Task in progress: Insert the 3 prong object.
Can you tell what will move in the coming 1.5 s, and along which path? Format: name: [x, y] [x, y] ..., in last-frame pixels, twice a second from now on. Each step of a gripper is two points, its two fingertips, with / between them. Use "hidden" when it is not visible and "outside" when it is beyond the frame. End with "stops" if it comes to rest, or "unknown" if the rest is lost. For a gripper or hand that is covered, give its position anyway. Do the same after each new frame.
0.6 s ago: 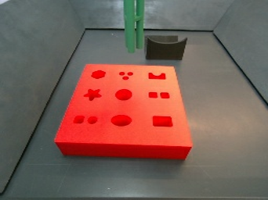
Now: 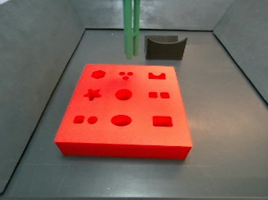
green three-prong peg: [131, 18] [126, 28] [127, 36] [125, 42]
robot gripper: outside [113, 13]/[139, 12] [116, 23]/[141, 22] [113, 31]/[138, 29]

